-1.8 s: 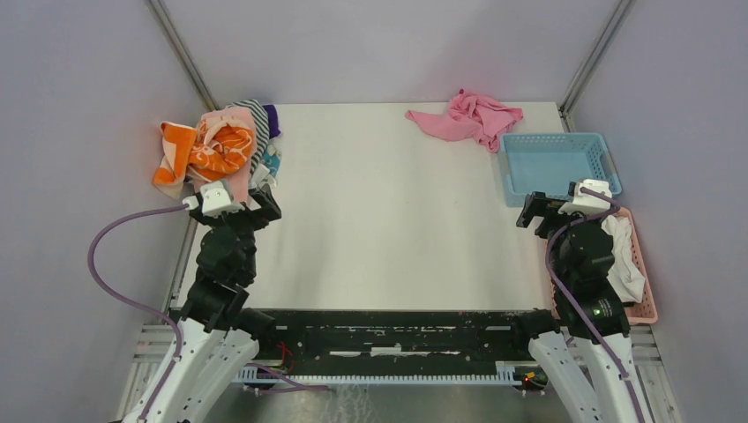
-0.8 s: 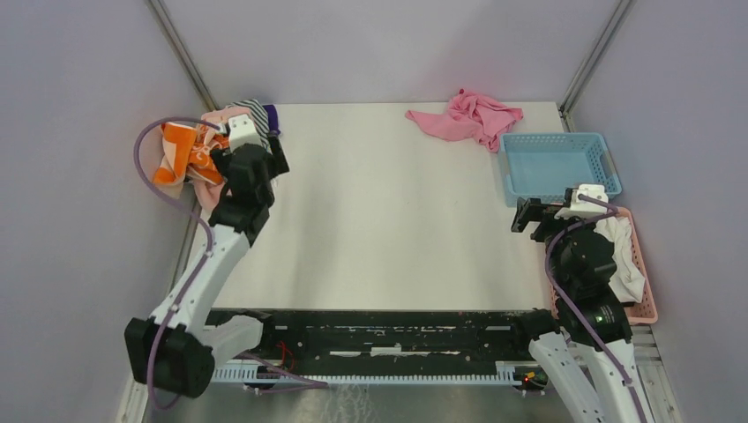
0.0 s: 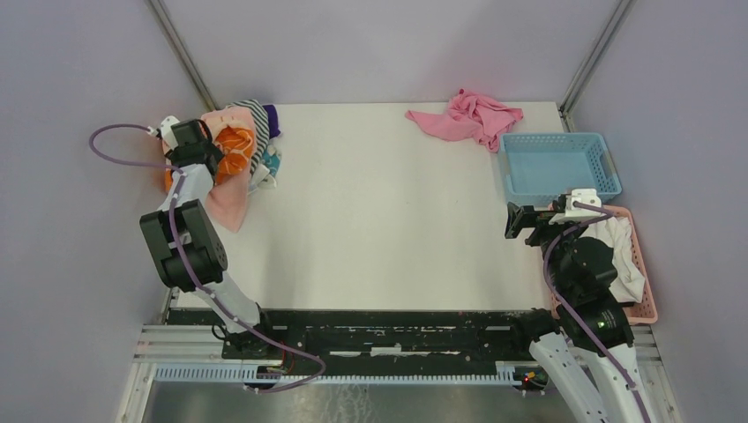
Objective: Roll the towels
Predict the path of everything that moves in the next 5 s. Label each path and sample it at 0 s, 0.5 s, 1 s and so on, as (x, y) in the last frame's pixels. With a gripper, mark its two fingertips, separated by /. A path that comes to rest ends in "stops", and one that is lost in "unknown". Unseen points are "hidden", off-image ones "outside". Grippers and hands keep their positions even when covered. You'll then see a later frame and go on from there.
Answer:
orange Doraemon towel: (208, 152) (205, 132) (308, 148) (383, 212) (385, 225) (387, 231) (389, 224) (384, 223) (380, 222) (378, 222) (383, 218)
robot's left gripper: (199, 168)/(212, 154) (208, 127)/(208, 127) (290, 63)/(290, 63) (295, 148)/(316, 144) (286, 196)/(310, 189) (308, 175)/(323, 171) (292, 202)/(303, 196) (269, 205)/(287, 196) (258, 207)/(278, 199) (257, 207)/(278, 198) (267, 219)/(286, 210)
robot's right gripper: (510, 201)/(550, 199) (510, 201)/(549, 199) (506, 202)/(545, 198) (478, 205)/(511, 196) (443, 230)/(468, 226) (423, 239)/(445, 238) (444, 201)/(467, 207) (453, 202)/(477, 205) (469, 268)/(488, 269) (461, 277)/(475, 278) (476, 263)/(476, 263)

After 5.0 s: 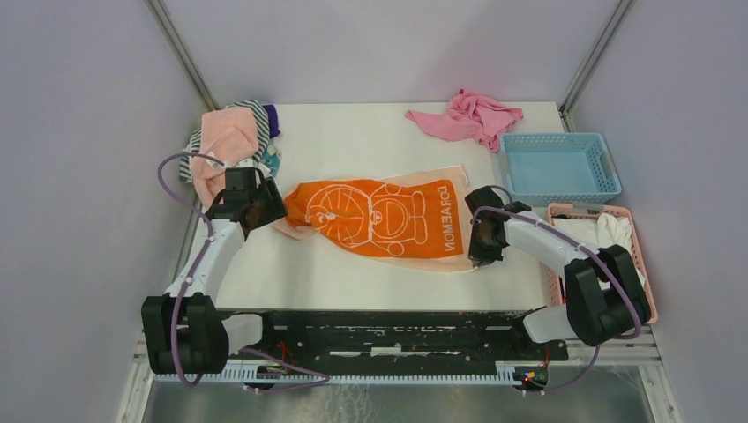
orange Doraemon towel: (383, 219) (385, 217) (384, 216) (375, 216) (369, 216) (373, 215) (376, 215) (366, 216) (356, 217) stops
robot's left gripper: (266, 218)/(286, 209) (284, 240)/(296, 230) (289, 225)/(289, 225) (234, 167)/(234, 167) (263, 154)/(266, 153) (258, 194)/(276, 186) (269, 229)/(280, 218) (250, 206)/(253, 204) (233, 245)/(246, 232) (241, 266)/(250, 254) (241, 259)/(245, 254)
robot's right gripper: (476, 264)/(476, 264) (472, 250)/(472, 250) (483, 246)/(483, 246) (508, 228)/(508, 228) (508, 228)/(508, 228) (501, 230)/(501, 230) (493, 233)/(493, 233) (494, 233)/(494, 233) (492, 233)/(492, 233) (483, 235)/(483, 235) (484, 234)/(484, 234)

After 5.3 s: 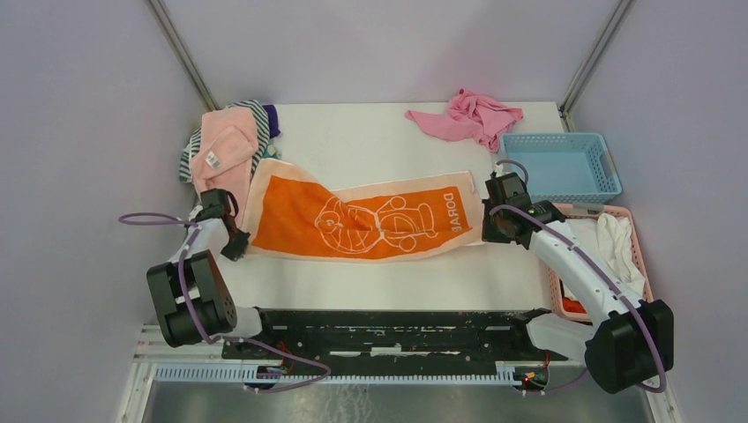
orange Doraemon towel: (354, 219) (359, 210) (365, 202) (378, 244) (385, 223) (388, 230) (391, 237) (394, 241) (397, 245) stops
robot's left gripper: (240, 253)/(240, 253) (193, 162)/(193, 162) (158, 164)/(158, 164) (224, 182)/(224, 182) (254, 177)/(254, 177) (254, 206)/(254, 206) (256, 239)/(256, 239) (260, 251)/(260, 251) (262, 251)/(262, 251) (264, 276)/(273, 258) (267, 229)/(283, 211)
robot's right gripper: (488, 236)/(488, 236) (507, 192)/(507, 192) (575, 190)/(575, 190) (531, 195)/(531, 195) (507, 176)/(507, 176) (519, 194)/(519, 194) (525, 236)/(525, 236) (527, 254)/(527, 254) (533, 261)/(533, 261) (525, 272)/(540, 279) (508, 232)/(539, 249)

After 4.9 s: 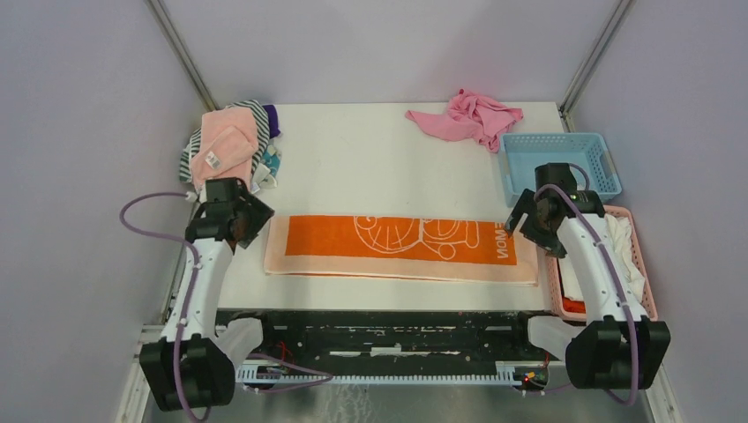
orange Doraemon towel: (401, 248) (393, 247) (381, 245) (370, 244) (370, 244) (370, 244) (377, 243) (424, 235) (418, 238) (404, 238) (391, 239)
robot's left gripper: (257, 233)/(272, 213) (288, 237)/(302, 227) (258, 234)/(272, 221) (263, 239)/(280, 227) (257, 230)/(277, 217) (259, 225)/(280, 213) (259, 225)/(280, 213) (266, 222)/(288, 212) (295, 235)/(315, 226) (310, 244)/(322, 238) (318, 245)/(321, 243)
robot's right gripper: (512, 235)/(544, 252) (483, 231)/(511, 243) (451, 230)/(476, 236) (470, 246)/(495, 256) (491, 236)/(515, 243) (490, 251)/(507, 255) (494, 252)/(494, 252) (545, 216)/(545, 216) (515, 202)/(515, 202) (426, 210)/(426, 210) (366, 221)/(366, 221)

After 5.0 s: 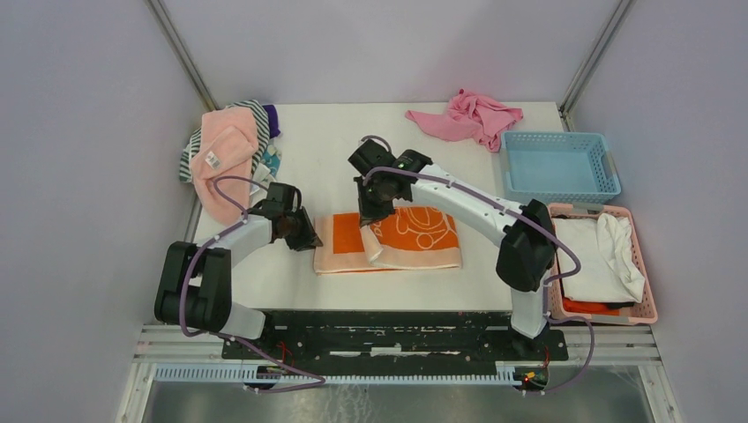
orange Doraemon towel: (390, 240) (386, 241) (385, 241) (383, 240) (382, 239) (381, 238) (380, 237) (379, 236) stops
robot's left gripper: (319, 245)/(322, 243) (321, 246)/(323, 244) (321, 246)/(324, 245) (311, 245)/(321, 240) (316, 239)/(333, 232) (321, 248)/(334, 244) (332, 248)/(341, 245) (339, 243)/(339, 243) (327, 236)/(327, 236) (327, 230)/(327, 230) (324, 220)/(324, 220)
robot's right gripper: (363, 222)/(363, 222) (345, 226)/(345, 226) (336, 233)/(338, 233) (327, 236)/(343, 236) (406, 226)/(429, 225) (420, 241)/(443, 238) (426, 247)/(449, 244) (429, 243)/(452, 241) (430, 243)/(453, 241) stops

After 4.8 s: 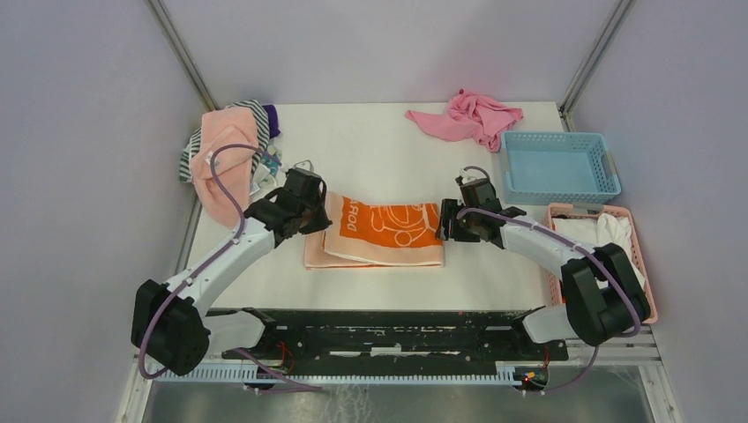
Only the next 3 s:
orange Doraemon towel: (376, 234) (372, 234) (367, 234) (363, 234) (358, 234) (354, 234) (349, 234)
robot's left gripper: (327, 222)/(327, 222) (314, 228)/(314, 228) (297, 251)/(297, 251) (292, 247)/(292, 247) (285, 233)/(285, 233) (257, 243)/(278, 232) (272, 254)/(292, 237)
robot's right gripper: (436, 235)/(453, 236) (430, 233)/(445, 234) (426, 236)/(444, 236) (416, 233)/(434, 232) (409, 241)/(427, 238) (398, 239)/(415, 234) (378, 241)/(394, 238)

